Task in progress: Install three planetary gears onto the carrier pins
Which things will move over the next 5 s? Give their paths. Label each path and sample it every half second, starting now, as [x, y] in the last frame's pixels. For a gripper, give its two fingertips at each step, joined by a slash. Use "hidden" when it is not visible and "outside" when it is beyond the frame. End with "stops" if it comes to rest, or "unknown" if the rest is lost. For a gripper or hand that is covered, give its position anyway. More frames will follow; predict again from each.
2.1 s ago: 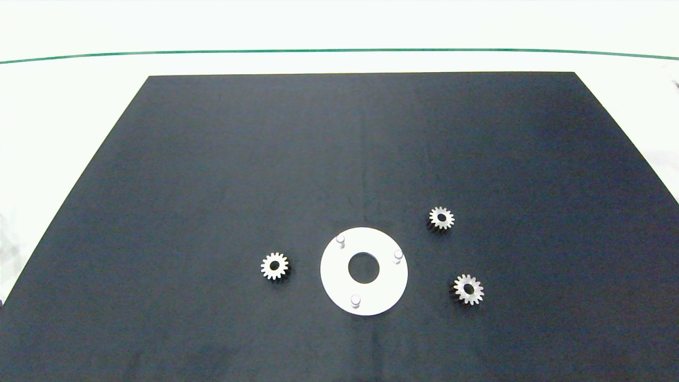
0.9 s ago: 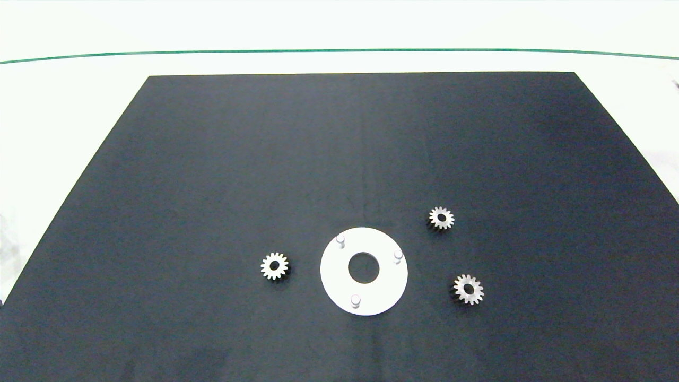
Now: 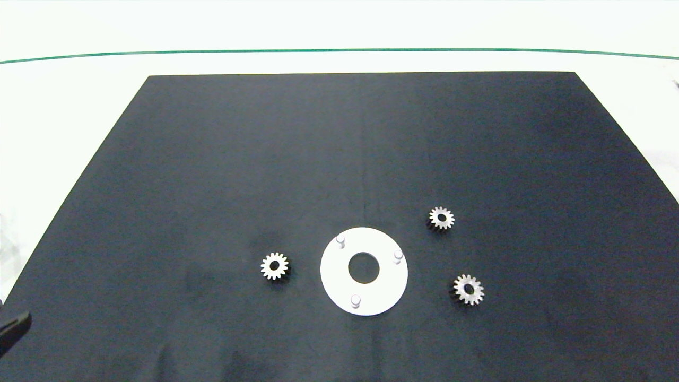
small silver gear: [468, 290] [469, 291] [469, 291] [469, 291] [469, 291] [469, 291] [468, 291] [467, 291] [466, 292] [437, 293] [408, 294]
robot's left gripper: outside/[19, 301] outside/[87, 231] [11, 221]/[97, 239] [10, 221]/[97, 239] [8, 224]/[95, 242] [5, 223]/[92, 242] [3, 224]/[91, 243] [4, 225]/[92, 245] [4, 226]/[92, 245] [6, 226]/[93, 246] outside/[79, 237]
robot's right gripper: outside [609, 298]/[663, 247] [507, 316]/[542, 256] [457, 314]/[490, 261] [453, 315]/[482, 269] [453, 304]/[478, 268] [454, 299]/[474, 271] [455, 296]/[469, 275] [455, 296]/[464, 283] [440, 293]/[447, 282] [393, 294]/[400, 281]

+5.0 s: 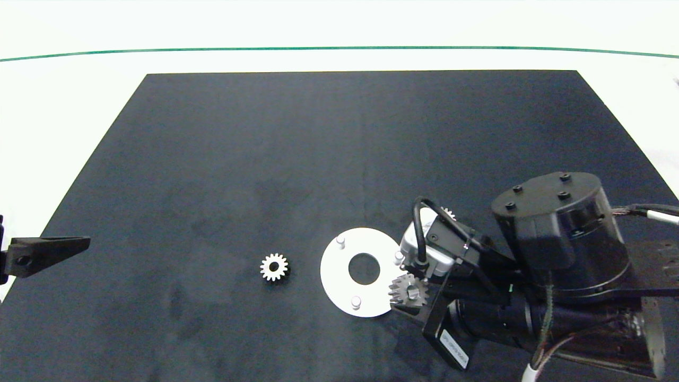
small silver gear: [408, 294] [374, 299] [365, 304] [361, 301] [360, 301] [358, 299] [355, 296] [353, 298] [356, 300] stops
robot's right gripper: [393, 294]/[400, 281] [357, 301]/[365, 288] [354, 305]/[362, 293] [350, 301]/[358, 289] [352, 302]/[359, 290] [350, 298]/[357, 287] [345, 298]/[352, 287] [344, 300]/[352, 288] [347, 303]/[354, 291] [332, 328]/[370, 267] [361, 279]/[403, 229]

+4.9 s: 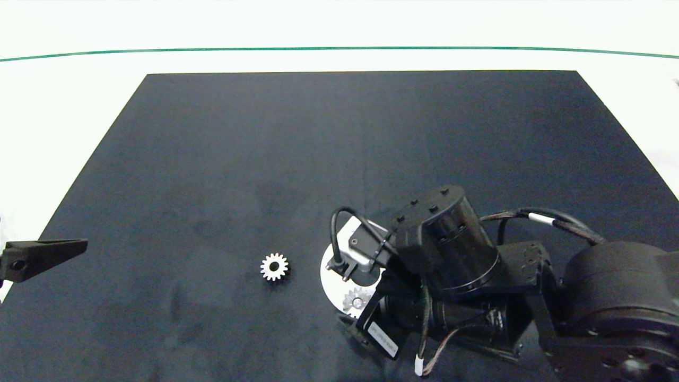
small silver gear: hidden [441, 220] [441, 220] [441, 220] [441, 220] [441, 220] [441, 219] [443, 219] [445, 218] [438, 223] [419, 233]
robot's right gripper: [341, 309]/[382, 252] [424, 222]/[471, 191] [449, 218]/[498, 192] [433, 222]/[479, 197] [424, 223]/[465, 200] [427, 225]/[461, 206] [427, 223]/[455, 209] [433, 221]/[453, 211] [441, 220]/[455, 214] [427, 229]/[439, 221] [399, 251]/[412, 242]

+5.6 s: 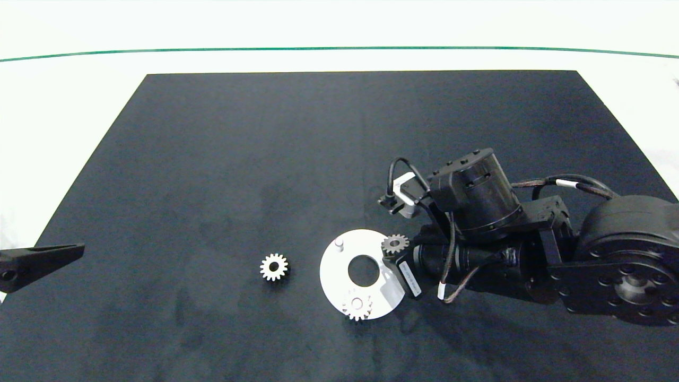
robot's right gripper: [389, 254]/[401, 246] [391, 256]/[403, 247] [395, 259]/[407, 250] [394, 253]/[406, 244] [395, 258]/[407, 249] [394, 256]/[406, 247] [393, 256]/[405, 247] [395, 259]/[407, 250] [391, 253]/[403, 244] [394, 261]/[406, 252] [378, 271]/[425, 235]

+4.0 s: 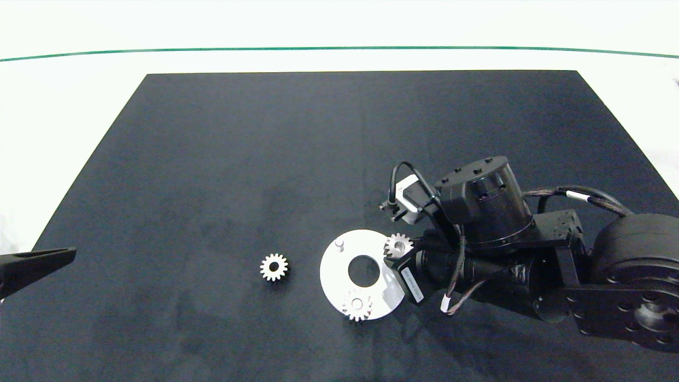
robot's left gripper: outside/[65, 248] outside/[67, 249] outside/[69, 249] outside/[73, 244] [57, 203]/[134, 229] [213, 245]/[264, 298] [280, 239]/[320, 295] [272, 231]/[307, 279] [265, 246]/[294, 287] [269, 244]/[293, 276] [272, 253]/[290, 279]
robot's right gripper: [391, 253]/[403, 244] [394, 261]/[406, 252] [378, 271]/[425, 235] [362, 277]/[411, 240] [477, 240]/[542, 196] outside outside outside outside outside outside

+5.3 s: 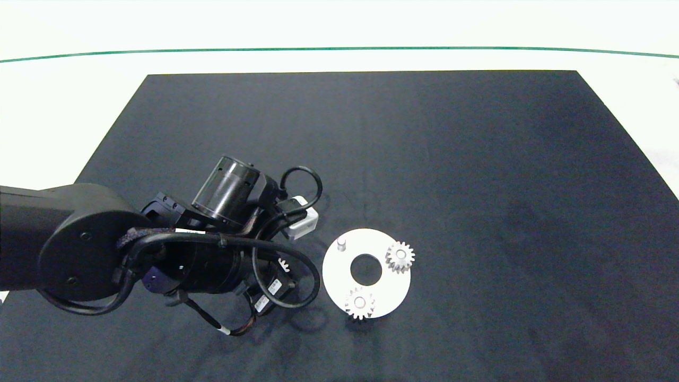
small silver gear: [277, 268] [278, 271] [297, 245] hidden hidden hidden hidden hidden hidden hidden [342, 243]
robot's left gripper: [275, 258]/[289, 278] [279, 266]/[288, 279] [295, 239]/[301, 247] [339, 222]/[346, 231] [352, 225]/[359, 233] [349, 228]/[356, 236] [345, 226]/[351, 234] [341, 227]/[347, 234] [327, 210]/[365, 255] [326, 208]/[366, 253] [266, 187]/[315, 223]

